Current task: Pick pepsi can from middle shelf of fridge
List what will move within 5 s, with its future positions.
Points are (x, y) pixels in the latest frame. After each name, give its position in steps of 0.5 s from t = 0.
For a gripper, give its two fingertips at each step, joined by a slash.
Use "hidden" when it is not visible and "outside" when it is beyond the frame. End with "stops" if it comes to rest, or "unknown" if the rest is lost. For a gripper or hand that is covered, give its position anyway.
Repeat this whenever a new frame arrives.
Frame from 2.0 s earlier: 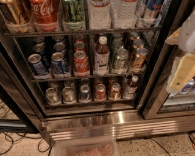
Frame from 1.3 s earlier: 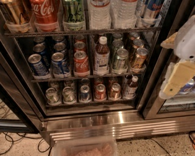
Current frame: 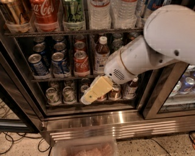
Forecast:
robot gripper: (83, 103)/(98, 65) (71, 107)/(90, 67) (59, 111)/(81, 70) (48, 110)/(76, 70) (46, 106)/(77, 68) (45, 105)/(78, 67) (44, 104)/(78, 67) (52, 99)/(88, 65) (57, 97)/(94, 64) (60, 95)/(99, 62) (60, 94)/(100, 60)

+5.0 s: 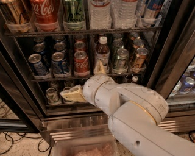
robot gripper: (60, 94)/(100, 60) (58, 95)/(96, 61) (54, 94)/(90, 63) (50, 91)/(81, 65) (47, 85)/(72, 65) (45, 81)/(67, 64) (46, 81)/(67, 64) (46, 82)/(67, 64) (45, 83)/(69, 63) (44, 85)/(70, 62) (46, 82)/(70, 60)

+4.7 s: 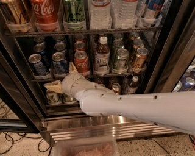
robot gripper: (44, 85)/(71, 62) (47, 80)/(69, 60) (50, 75)/(68, 58) (48, 75)/(69, 55) (49, 74)/(70, 55) (48, 73)/(69, 55) (47, 72)/(68, 55) (49, 70)/(67, 55) (49, 69)/(66, 56) (49, 68)/(65, 56) (49, 67)/(64, 54)

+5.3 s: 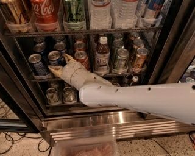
blue pepsi can: (58, 62) (55, 60) (54, 59) (53, 60) (52, 64) (52, 70) (56, 78) (55, 80) (60, 85) (71, 88) (87, 88)
robot gripper: (48, 67)/(63, 54) (45, 64)/(60, 50) (43, 64)/(58, 50) (43, 66)/(58, 50) (42, 70)/(57, 54) (42, 77)/(58, 60) (46, 84)/(61, 67) (45, 86)/(60, 69) (51, 92)/(66, 74) (63, 95)/(77, 75) (79, 94)/(93, 73)

